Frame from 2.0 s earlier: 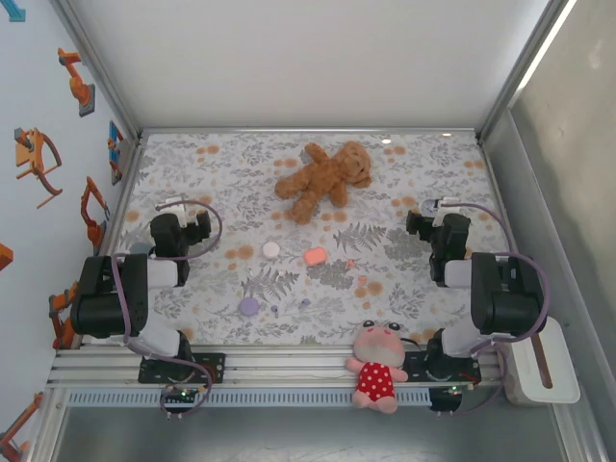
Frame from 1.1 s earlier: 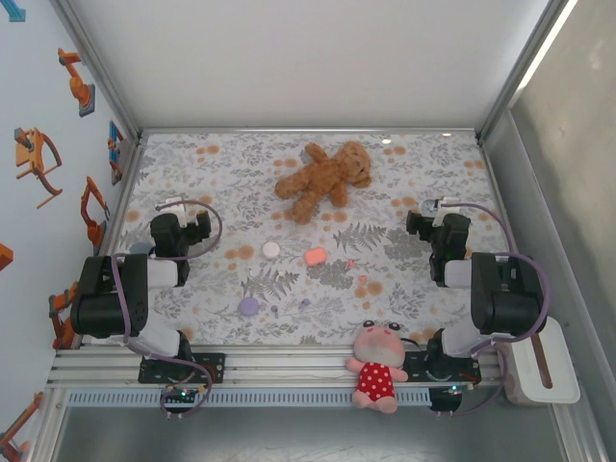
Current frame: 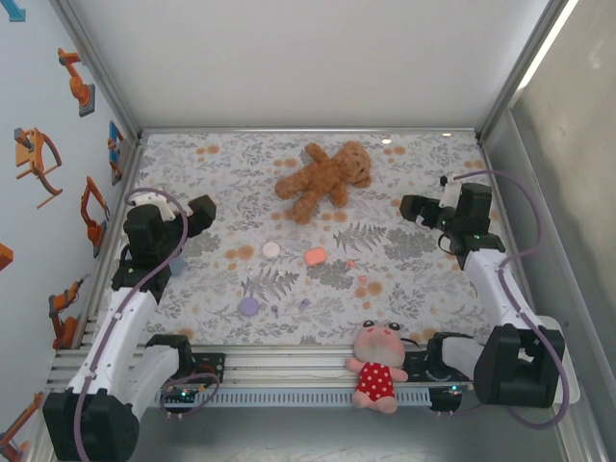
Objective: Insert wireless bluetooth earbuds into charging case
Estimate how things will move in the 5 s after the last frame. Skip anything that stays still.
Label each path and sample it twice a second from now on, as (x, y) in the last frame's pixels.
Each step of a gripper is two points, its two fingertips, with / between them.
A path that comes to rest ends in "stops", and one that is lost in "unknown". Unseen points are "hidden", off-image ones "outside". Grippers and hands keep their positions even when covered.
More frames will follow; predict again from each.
coral pink charging case: (315, 256) (315, 256) (315, 256) (315, 256) (315, 257) (315, 257) (315, 258) (311, 255) (307, 230) (304, 222) (303, 223)
robot's left gripper: (182, 211)/(209, 199) (203, 245)/(222, 229) (205, 253)/(223, 236) (200, 257)/(219, 239) (198, 259)/(218, 241) (197, 261)/(216, 242) (196, 261)/(216, 242) (196, 262)/(216, 243) (222, 244)/(235, 233) (277, 231)/(288, 229) (293, 232)/(305, 232)
robot's right gripper: (405, 198)/(434, 203) (366, 230)/(390, 204) (337, 252)/(344, 217) (321, 260)/(320, 227) (318, 266)/(314, 240) (321, 267)/(316, 245) (320, 267)/(317, 251) (315, 261)/(313, 249) (311, 240)/(311, 225) (307, 233)/(310, 216) (306, 235)/(309, 219)

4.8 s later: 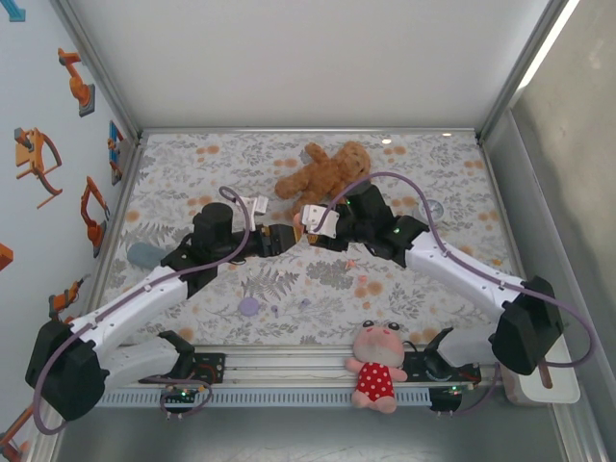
robot's left gripper: (290, 234)/(302, 233) (297, 231)/(306, 231) (300, 232)/(308, 232) (303, 232)/(307, 233) (303, 230)/(307, 230) (295, 224)/(298, 225) (295, 221)/(298, 227) (299, 220)/(302, 227) stops
robot's right gripper: (307, 234)/(310, 218) (305, 237)/(308, 220) (305, 237)/(308, 220) (305, 237)/(308, 220) (303, 242)/(308, 217) (312, 242)/(322, 211) (327, 227)/(347, 192) (321, 226)/(334, 187) (312, 220)/(324, 184) (311, 213)/(324, 178) (310, 202)/(325, 166)

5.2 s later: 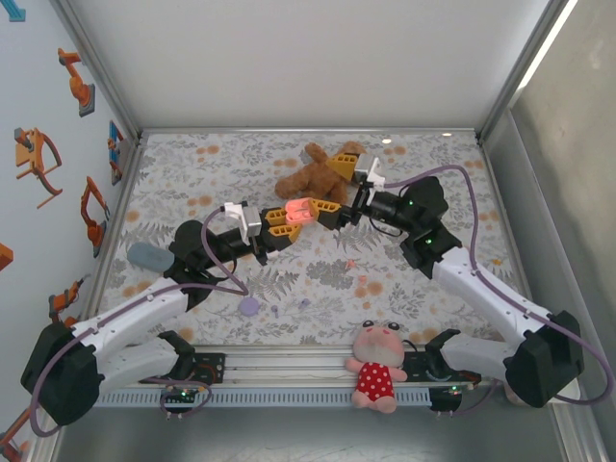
coral pink charging case: (299, 211) (298, 216) (292, 220) (290, 220) (288, 219) (287, 219) (287, 221) (286, 221) (286, 221) (292, 219) (298, 214)
coral pink earbud: (350, 264) (350, 264) (350, 264) (350, 264) (350, 264) (350, 264) (350, 264) (348, 264) hidden hidden (341, 201)
robot's left gripper: (300, 219)/(302, 226) (297, 223)/(299, 231) (291, 229)/(293, 236) (288, 228)/(291, 235) (287, 228)/(289, 235) (286, 228)/(289, 235) (286, 229)/(289, 236) (286, 229)/(288, 236) (285, 229)/(288, 236) (291, 228)/(294, 234) (298, 224)/(301, 230)
robot's right gripper: (310, 200)/(325, 165) (329, 174)/(358, 149) (352, 197)/(380, 194) (349, 235)/(366, 236) (347, 254)/(358, 255) (344, 261)/(353, 262) (344, 261)/(351, 261) (345, 260)/(349, 261) (346, 254)/(351, 254) (351, 212)/(355, 211) (347, 196)/(351, 194)

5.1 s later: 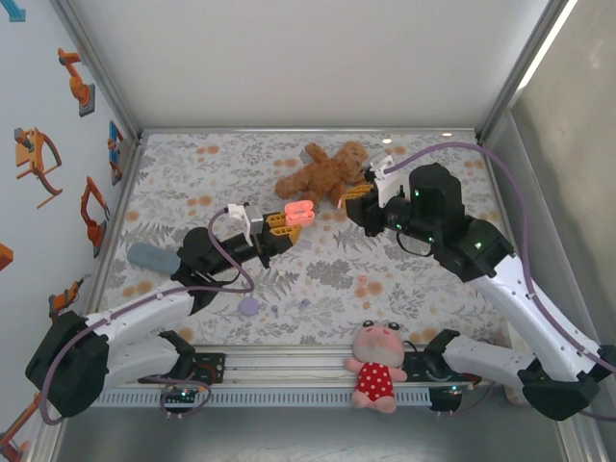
coral pink earbud: (341, 201) (312, 206) (299, 206) (294, 210) (294, 212) hidden hidden (291, 217) (290, 221) stops
robot's right gripper: (340, 197)/(344, 194) (309, 204)/(313, 200) (296, 202)/(300, 197) (292, 208)/(296, 203) (292, 210)/(296, 205) (288, 215)/(298, 203) (290, 203)/(313, 180) (323, 186)/(354, 172) (348, 219)/(376, 218) (353, 263)/(379, 264) (351, 278)/(374, 276)

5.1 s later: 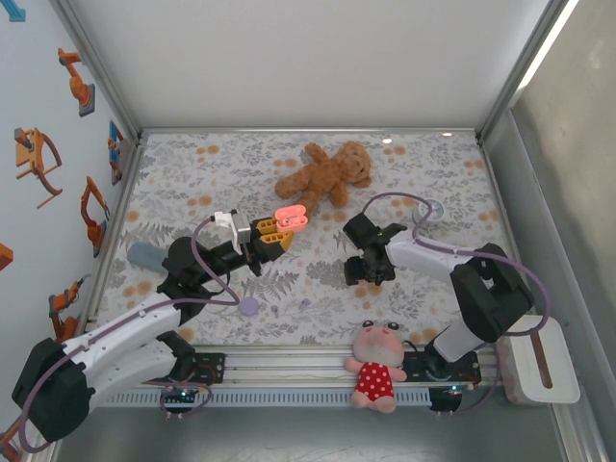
robot's right gripper: (351, 279)/(374, 277) (353, 282)/(375, 279) (359, 285)/(380, 282) (362, 285)/(382, 283) (353, 273)/(371, 272) (355, 276)/(368, 275) (355, 277)/(365, 276) (356, 277)/(364, 276) (356, 265)/(363, 264) (358, 225)/(366, 224) (350, 205)/(358, 203)

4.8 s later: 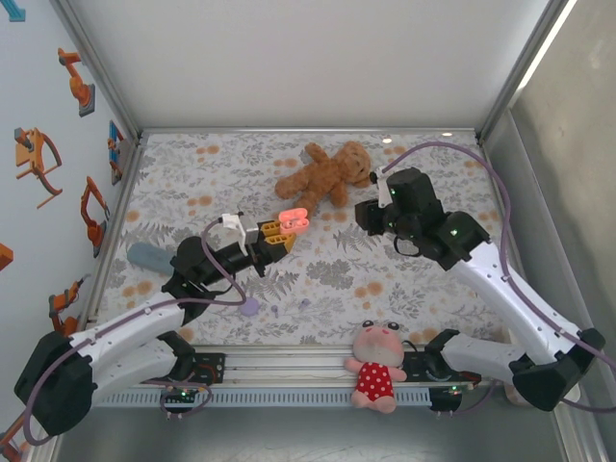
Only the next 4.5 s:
coral pink charging case: (294, 221) (299, 213) (301, 212) stops
coral pink earbud: (289, 224) (295, 216) (296, 215) stops
coral pink earbud: hidden (334, 203) (316, 202) (311, 204) (307, 206) stops
robot's left gripper: (293, 229)/(296, 235) (299, 221)/(302, 227) (301, 221)/(304, 227) stops
robot's right gripper: (355, 207)/(363, 206) (331, 199)/(338, 195) (312, 198)/(320, 193) (309, 207)/(316, 202) (304, 205)/(311, 200) (304, 206)/(311, 200) (301, 210)/(312, 202) (304, 192)/(326, 180) (325, 179)/(350, 174) (307, 194)/(322, 192)

